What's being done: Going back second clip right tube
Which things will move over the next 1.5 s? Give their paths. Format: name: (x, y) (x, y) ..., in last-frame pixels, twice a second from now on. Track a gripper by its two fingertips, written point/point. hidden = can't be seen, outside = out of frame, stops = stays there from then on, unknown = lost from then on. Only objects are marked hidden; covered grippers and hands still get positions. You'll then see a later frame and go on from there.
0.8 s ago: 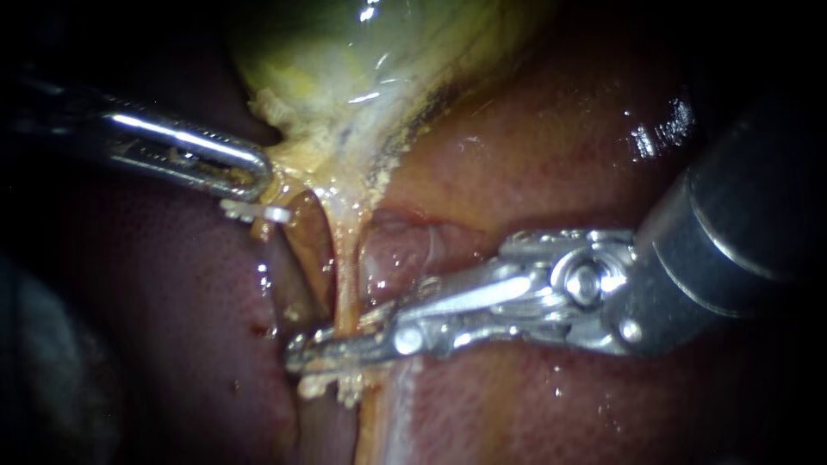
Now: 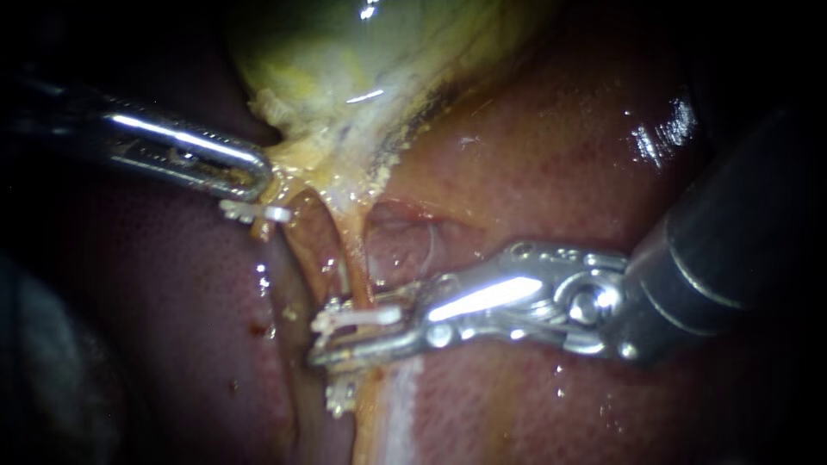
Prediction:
right gripper: (311, 362)/(328, 310) (358, 347)/(380, 275) (455, 311)/(456, 227) (499, 323)/(494, 231)

